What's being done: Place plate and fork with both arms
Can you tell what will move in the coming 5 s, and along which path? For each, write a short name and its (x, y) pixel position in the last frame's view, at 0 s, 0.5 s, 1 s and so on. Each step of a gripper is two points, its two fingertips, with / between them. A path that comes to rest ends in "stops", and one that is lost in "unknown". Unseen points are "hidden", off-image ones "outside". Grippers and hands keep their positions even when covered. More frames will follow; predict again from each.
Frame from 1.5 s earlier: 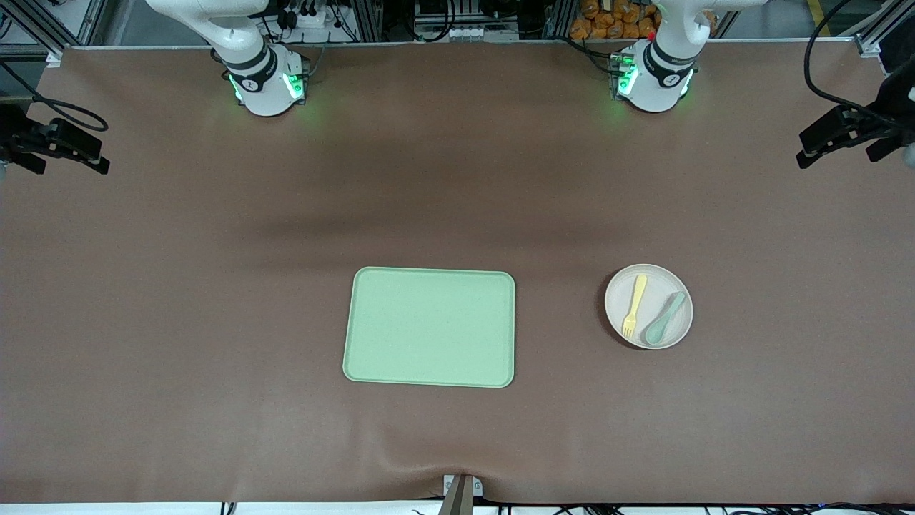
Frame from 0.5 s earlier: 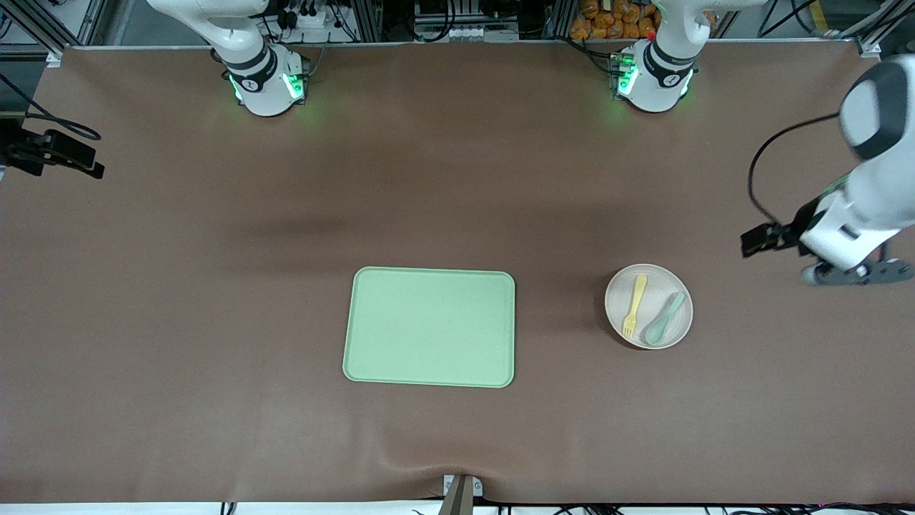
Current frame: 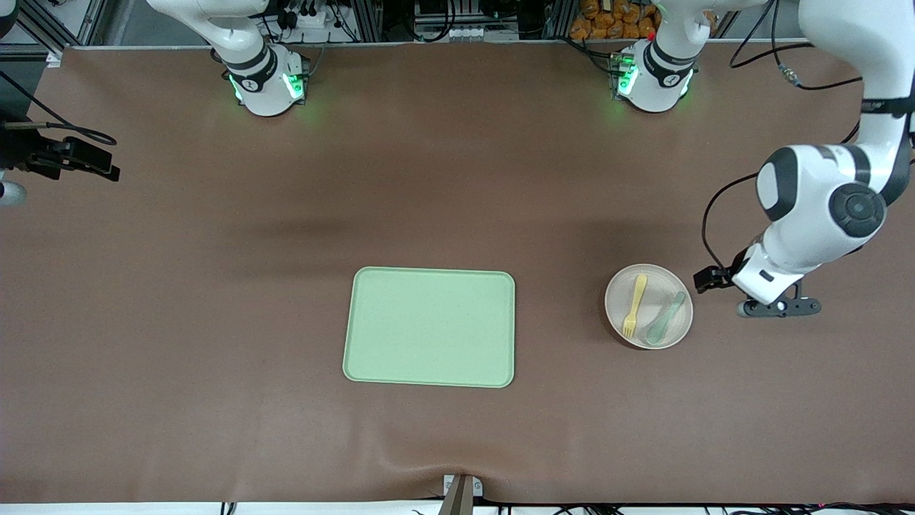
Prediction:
round beige plate: (649, 306) (649, 306) (649, 306) (649, 312) (649, 322) (614, 341) (550, 345) (487, 337) (470, 333) stops
yellow fork: (635, 306) (635, 306) (635, 306) (638, 315) (644, 329) (609, 348) (543, 352) (480, 344) (464, 340) stops
pale green spoon: (663, 319) (663, 319) (663, 319) (665, 323) (667, 330) (635, 346) (572, 350) (508, 341) (491, 337) stops
robot's left gripper: (701, 290)/(744, 288) (690, 309)/(717, 308) (689, 323)/(713, 321) (681, 322)/(702, 320) (685, 324)/(690, 323) (663, 338)/(665, 338) (595, 344)/(597, 344) (518, 329)/(520, 328) (506, 326)/(508, 326) (502, 328)/(506, 327) (516, 345)/(546, 340)
robot's right gripper: (62, 174)/(117, 176) (64, 174)/(118, 175) (86, 182)/(138, 182) (100, 190)/(151, 189) (101, 191)/(152, 190) (103, 193)/(153, 192) (112, 195)/(161, 193) (154, 197)/(202, 190) (210, 209)/(257, 196) (297, 239)/(341, 220) (370, 263)/(409, 240)

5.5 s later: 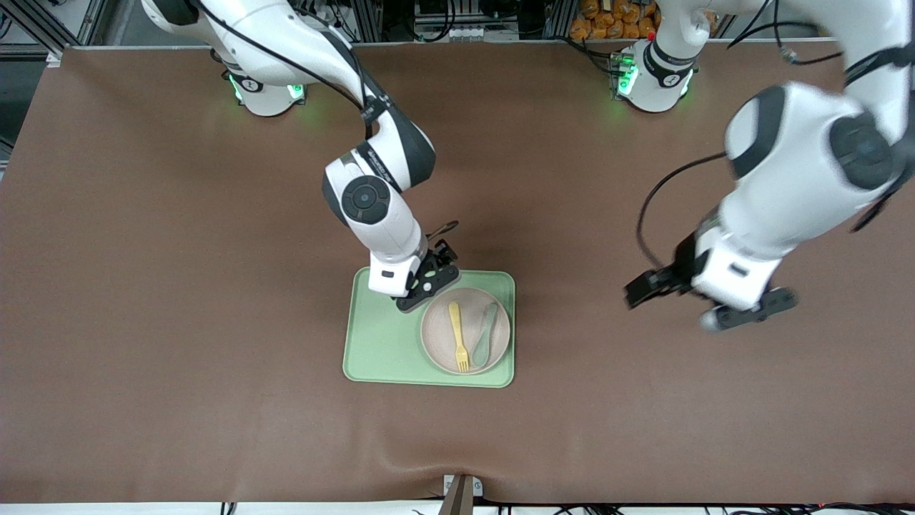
robot's left gripper: (629, 304)/(674, 291) (747, 217)/(798, 204) (796, 197)/(852, 186) (794, 193)/(851, 182) (787, 192)/(844, 182) (785, 192)/(843, 182) (783, 192)/(841, 182) (781, 191)/(839, 182) (781, 191)/(839, 182) (775, 191)/(833, 182) (773, 190)/(831, 182)
robot's right gripper: (411, 293)/(446, 271) (436, 312)/(468, 289) (439, 322)/(470, 300) (439, 325)/(470, 303) (439, 326)/(470, 304) (440, 325)/(470, 303) (450, 324)/(464, 312) (454, 323)/(461, 316) (448, 323)/(456, 318) (440, 313)/(449, 308) (439, 301)/(448, 298)

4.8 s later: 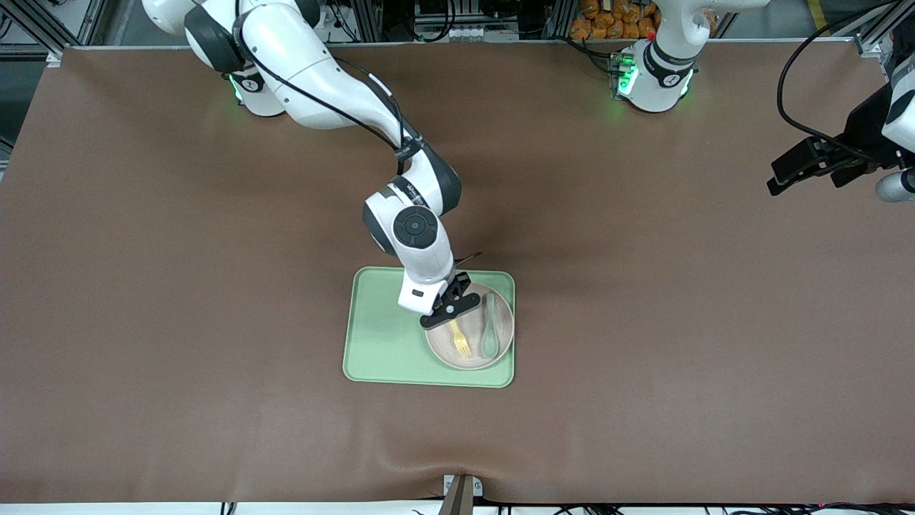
yellow fork: (456, 329) (442, 321) (413, 322) (375, 331) (369, 332) (373, 330) (375, 328) stops
robot's right gripper: (440, 307)/(449, 303) (436, 294)/(446, 291) (402, 294)/(413, 293) (364, 304)/(374, 304) (363, 306)/(373, 306) (370, 306)/(380, 306) (371, 306)/(380, 306) (370, 304)/(379, 304) (359, 301)/(386, 301) (347, 297)/(384, 297) (285, 301)/(325, 299)

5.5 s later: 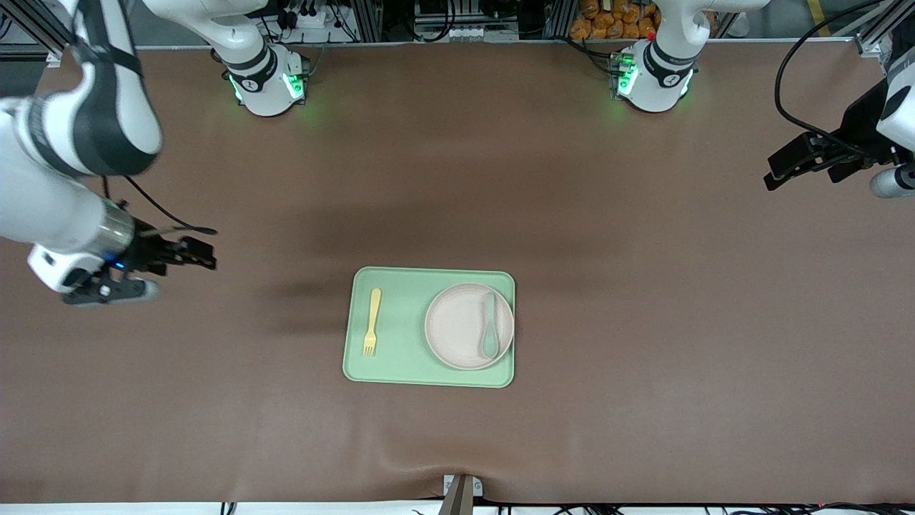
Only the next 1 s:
robot's right gripper: (169, 271)/(215, 266) (96, 206)/(149, 201) (64, 180)/(124, 177)

